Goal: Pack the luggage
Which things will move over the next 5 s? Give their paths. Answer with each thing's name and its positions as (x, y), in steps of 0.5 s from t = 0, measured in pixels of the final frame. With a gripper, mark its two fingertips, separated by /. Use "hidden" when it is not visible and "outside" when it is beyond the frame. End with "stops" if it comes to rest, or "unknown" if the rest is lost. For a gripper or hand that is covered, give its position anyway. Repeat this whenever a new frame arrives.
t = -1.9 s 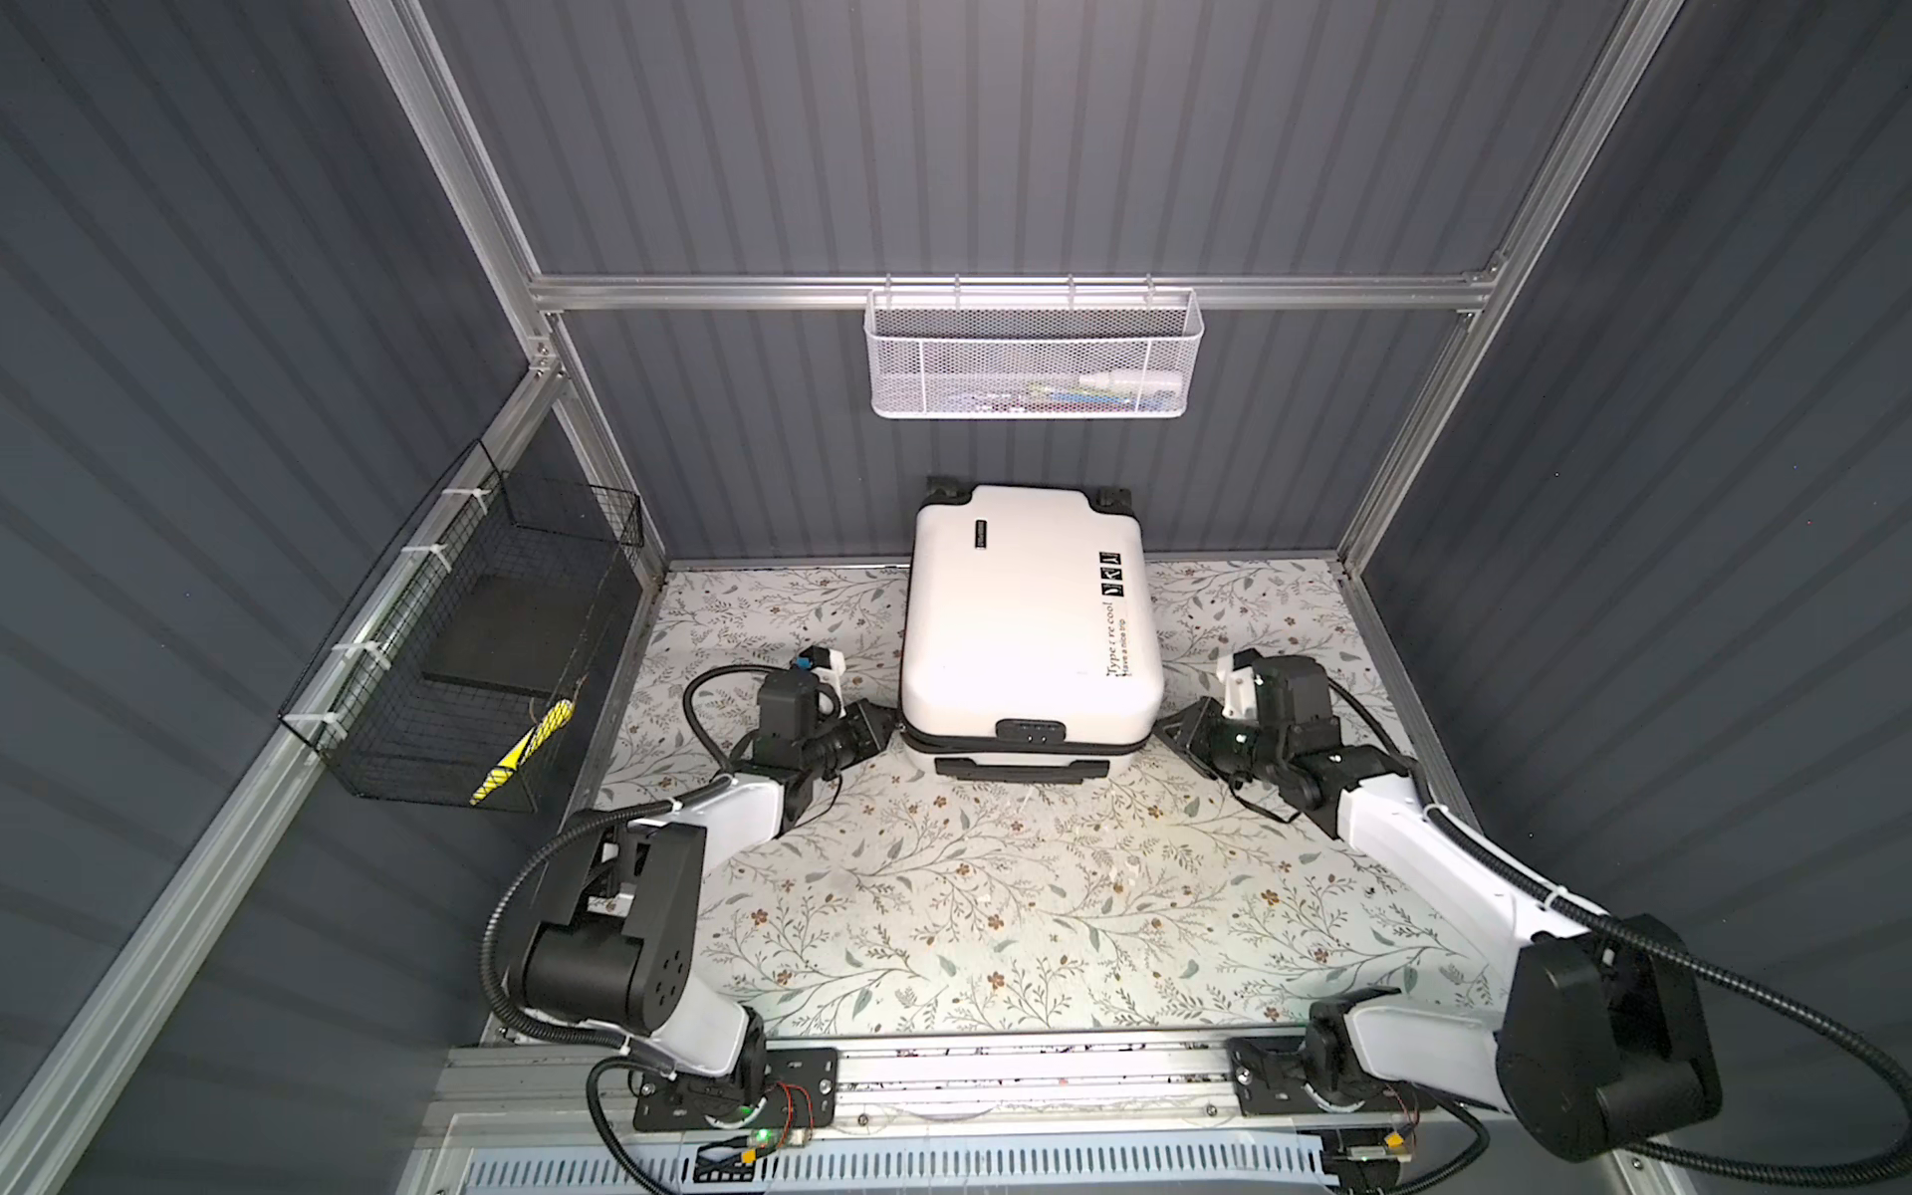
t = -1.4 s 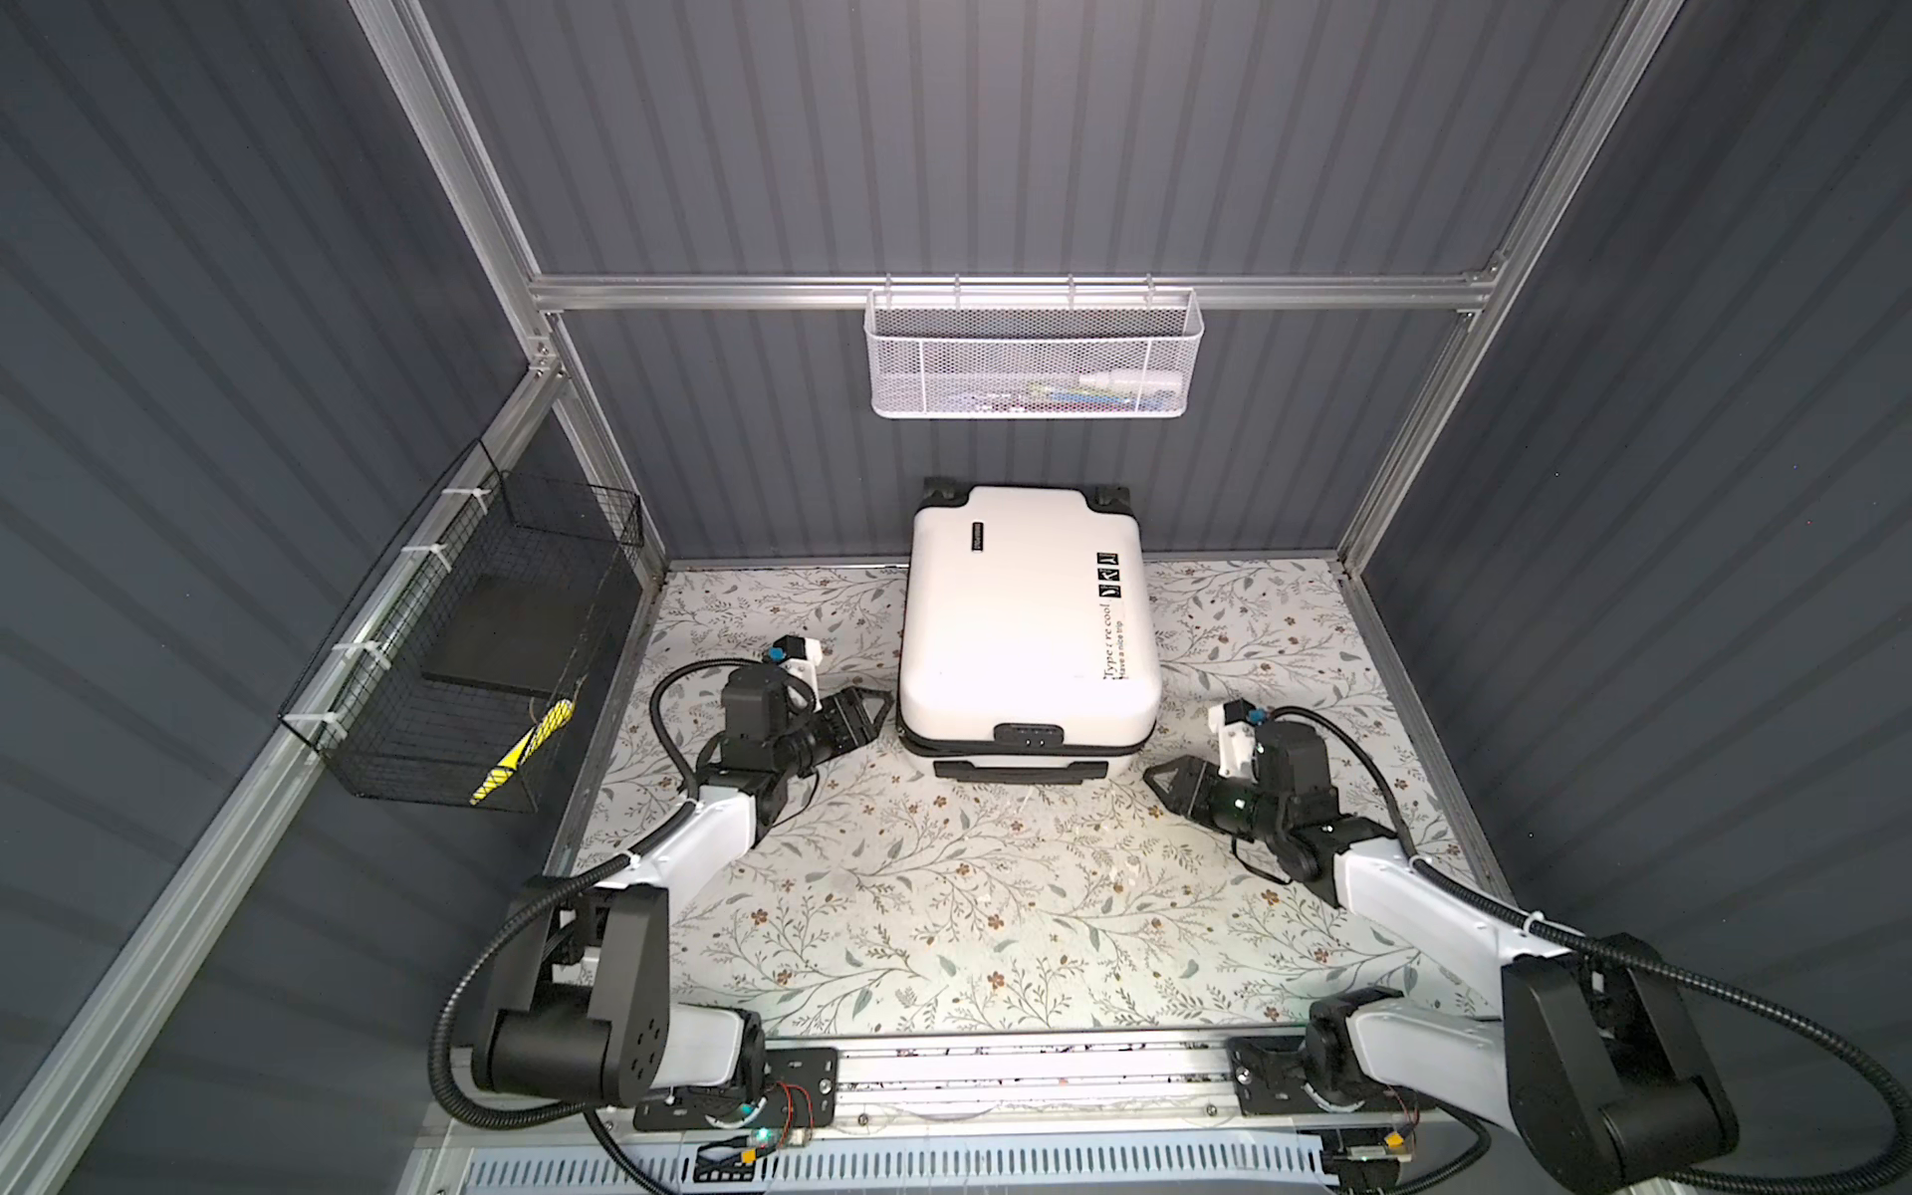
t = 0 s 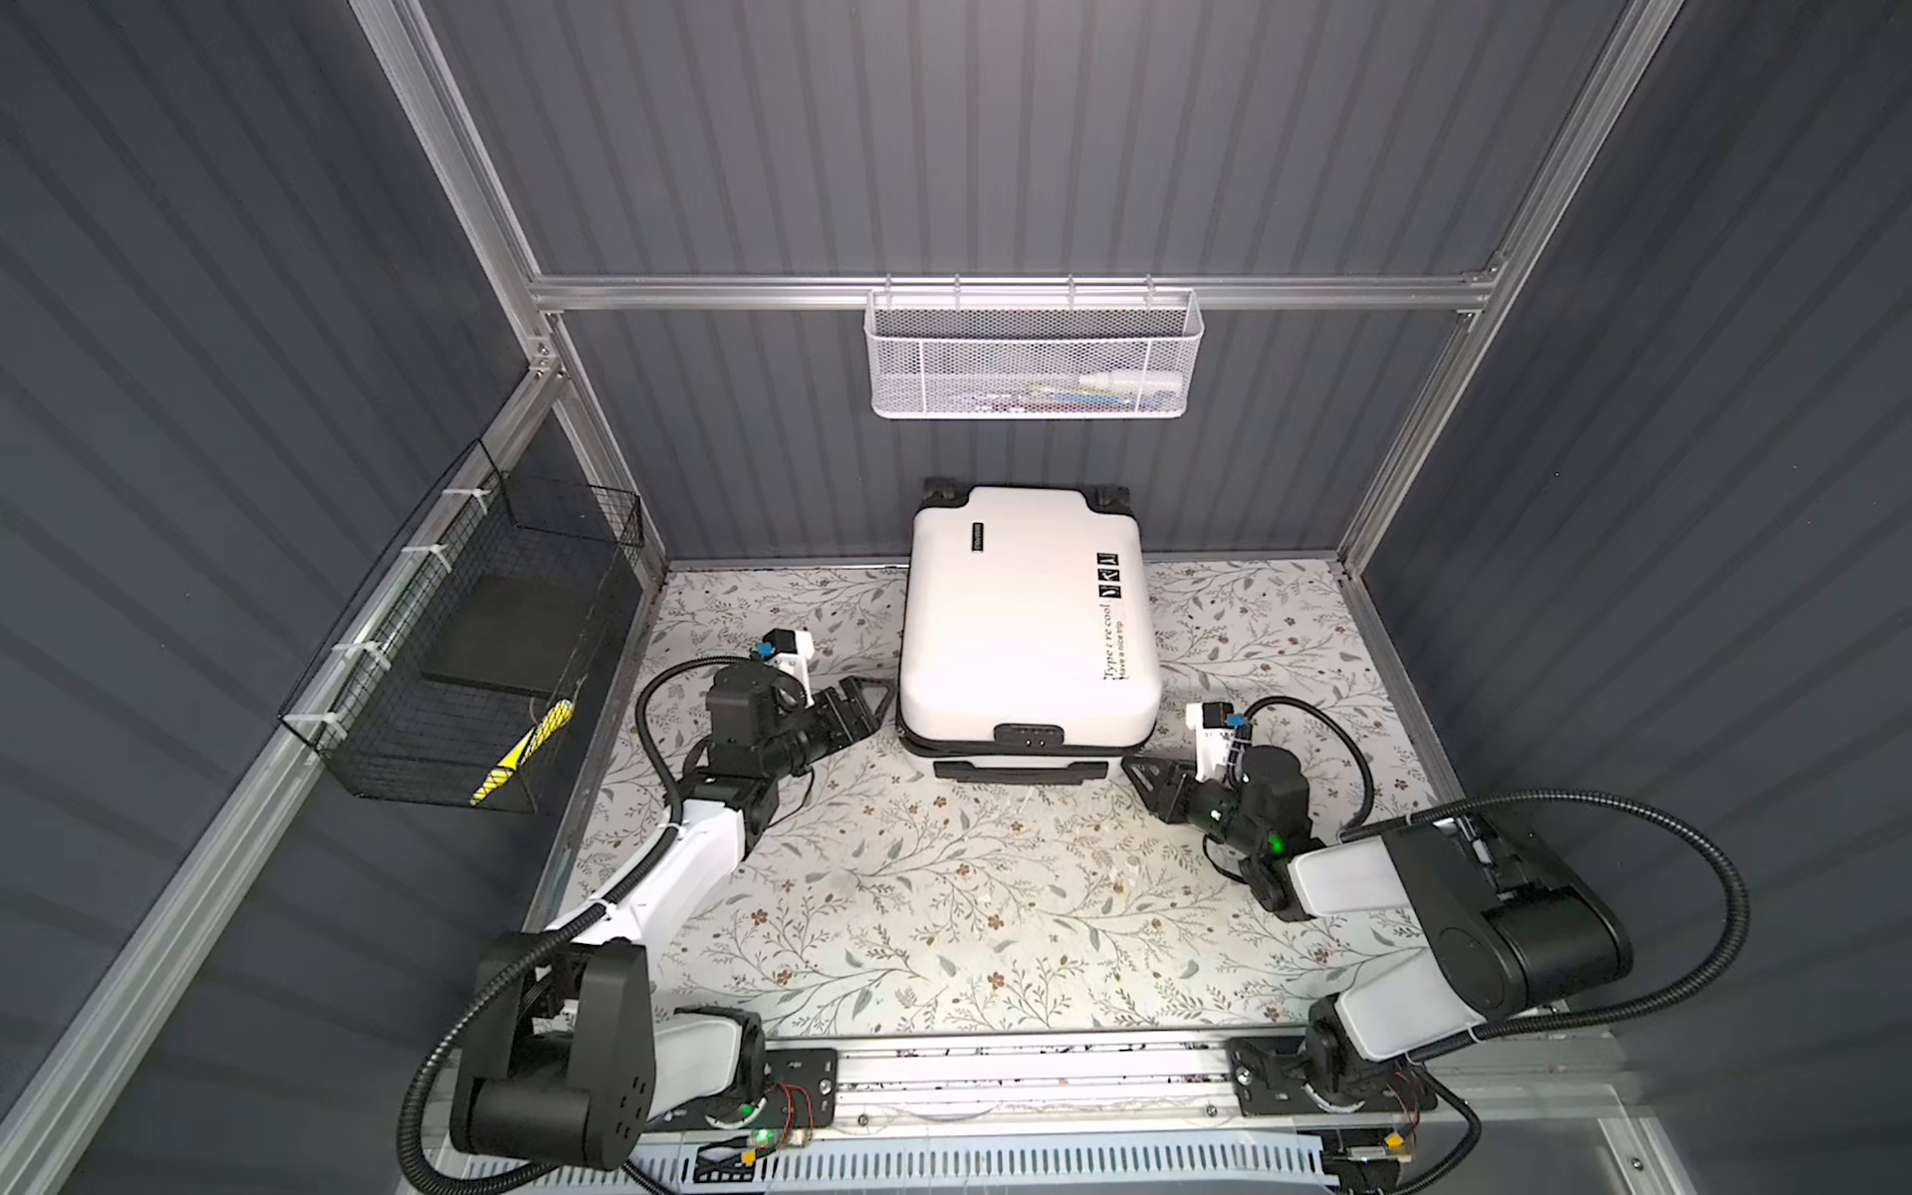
robot's left gripper: (856, 705)/(894, 686) (856, 704)/(894, 685) (859, 705)/(896, 686) (882, 684)/(915, 669) (906, 683)/(938, 669) (908, 677)/(940, 665) (906, 674)/(939, 663) (899, 672)/(933, 659) (904, 659)/(938, 646) stops
robot's right gripper: (1121, 763)/(1136, 763) (1121, 764)/(1128, 764) (1122, 764)/(1123, 764) (1120, 764)/(1122, 764) (1115, 766)/(1117, 765) (1103, 773)/(1105, 773) (1084, 784)/(1086, 784) (1064, 776)/(1066, 776) (1072, 790)/(1074, 789) (1077, 790)/(1079, 790) (1038, 785)/(1040, 785)

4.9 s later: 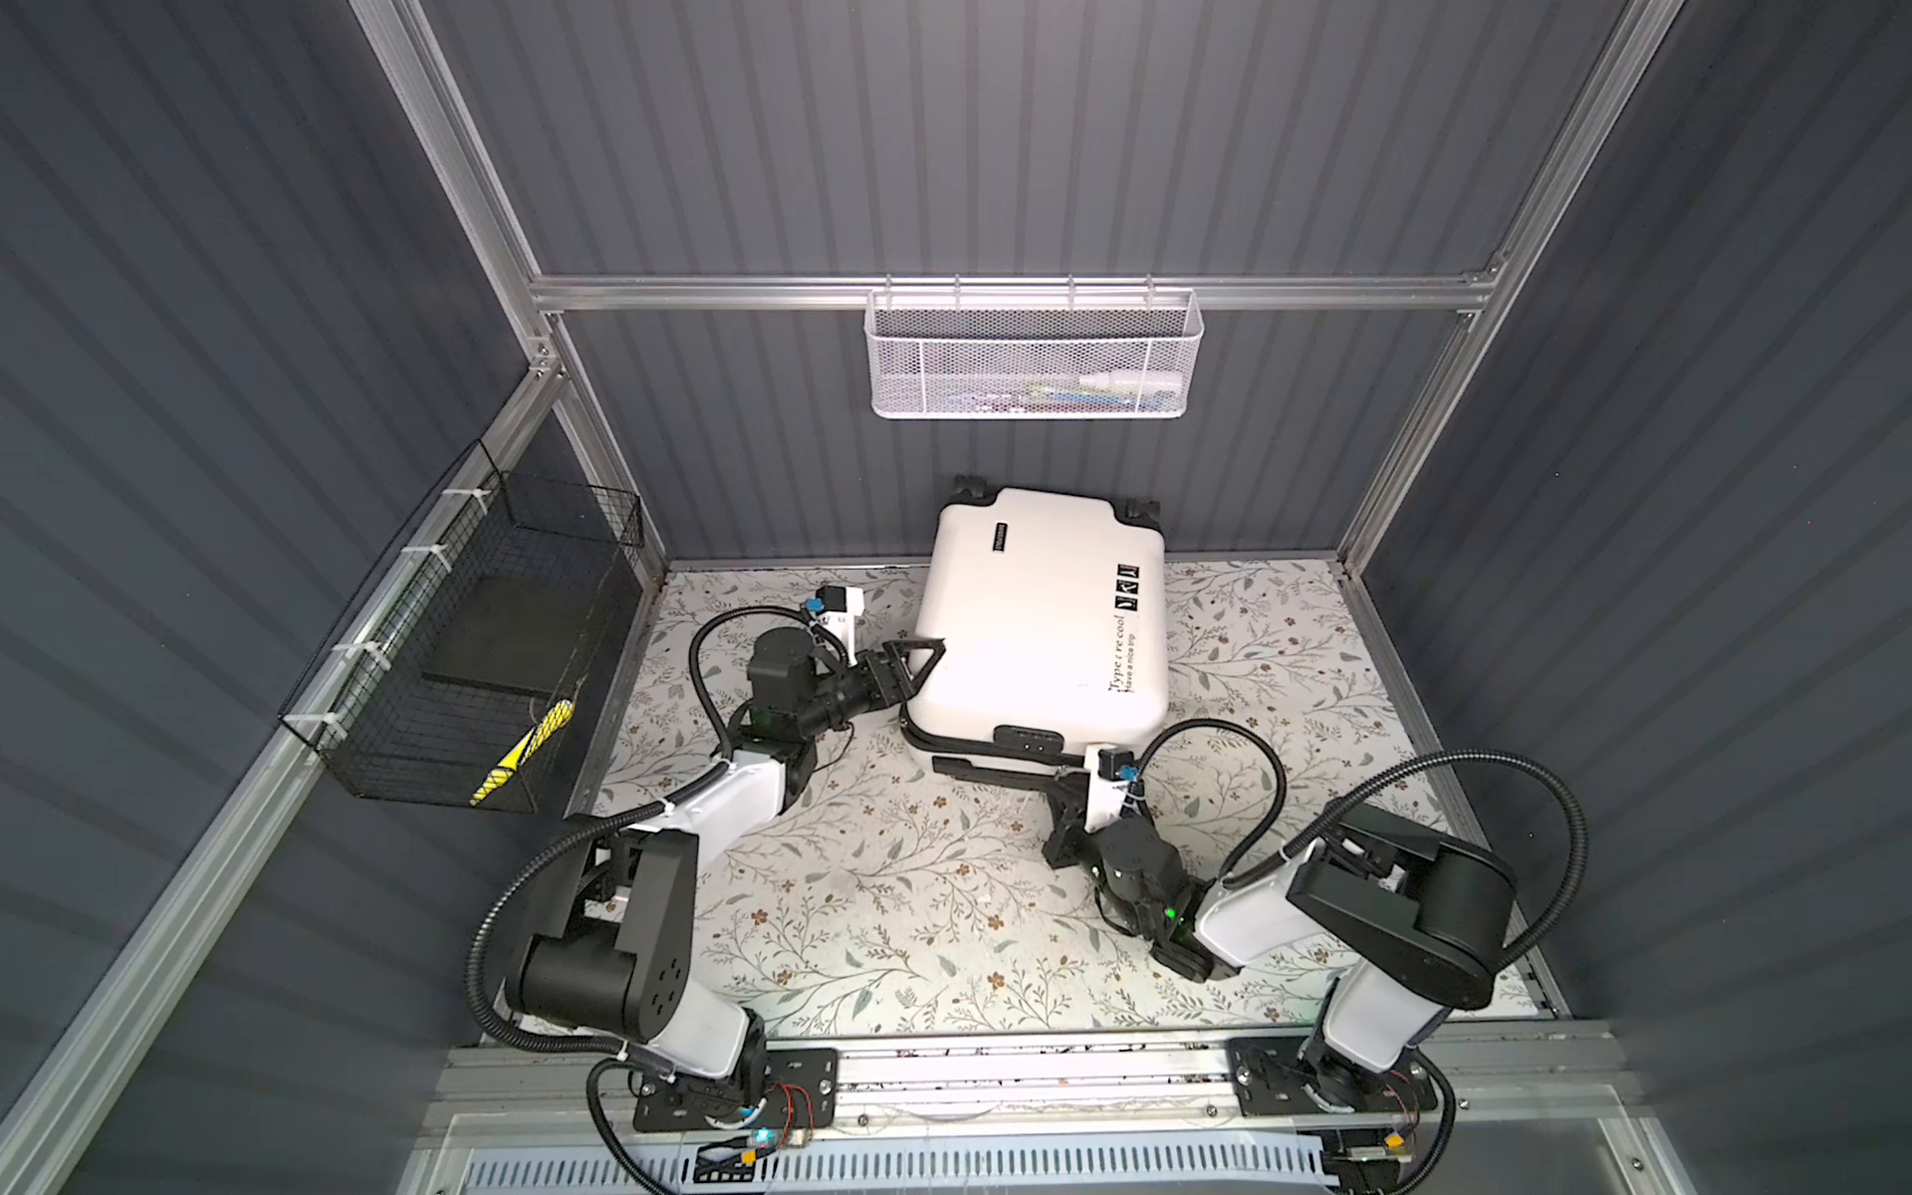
white hard-shell suitcase: (1040, 636) (1055, 646) (1070, 654) (1102, 665) (1138, 675) stops
robot's left gripper: (916, 657)/(945, 648) (927, 659)/(956, 651) (944, 674)/(972, 667) (971, 692)/(1000, 687) (1017, 709)/(1045, 708) (1019, 726)/(1051, 728) (1023, 723)/(1053, 726) (1018, 729)/(1047, 730) (964, 711)/(999, 705) (931, 730)/(973, 731) (914, 734)/(962, 734)
robot's right gripper: (1043, 785)/(1046, 785) (988, 782)/(990, 782) (1014, 799)/(1016, 798) (1046, 805)/(1048, 804) (1007, 813)/(1009, 812) (1019, 821)/(1021, 820) (1014, 817)/(1016, 816) (1008, 803)/(1010, 803) (999, 796)/(1021, 788) (1100, 698)/(1140, 694) (1327, 657)/(1370, 696)

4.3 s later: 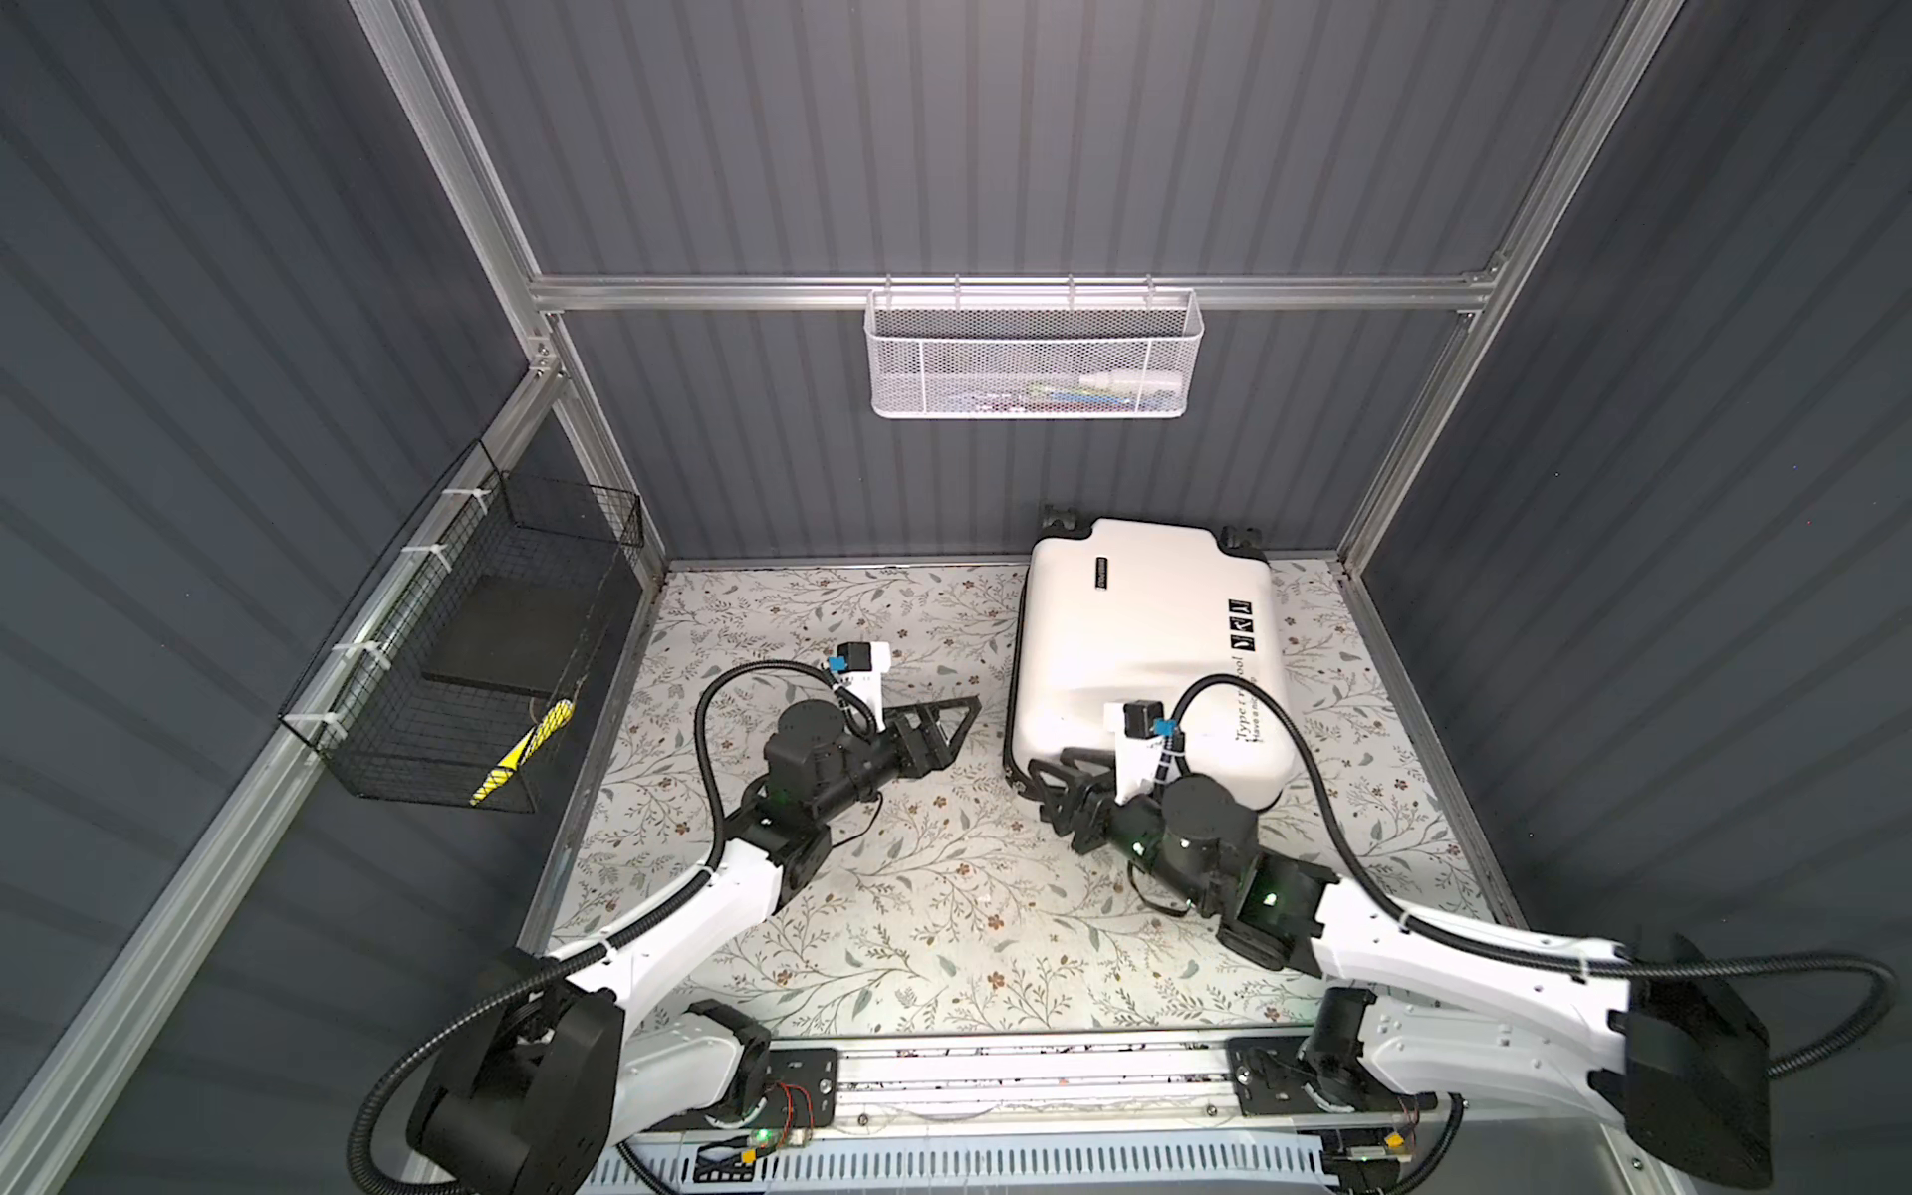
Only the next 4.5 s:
white hard-shell suitcase: (1150, 672) (1150, 672) (1150, 672) (1119, 669) (1087, 666) stops
robot's left gripper: (938, 707)/(977, 703) (926, 742)/(971, 744) (881, 715)/(931, 709) (813, 697)/(860, 680) (812, 706)/(859, 690) (728, 694)/(798, 676) (725, 743)/(795, 730) (729, 738)/(798, 727) stops
robot's right gripper: (1030, 762)/(1061, 753) (1215, 668)/(1265, 682) (1324, 668)/(1353, 714) (1253, 647)/(1280, 687) (1230, 639)/(1265, 681) (1281, 660)/(1343, 706) (1271, 674)/(1346, 698) (1260, 737)/(1336, 755) (1255, 700)/(1329, 714) (1253, 702)/(1328, 714)

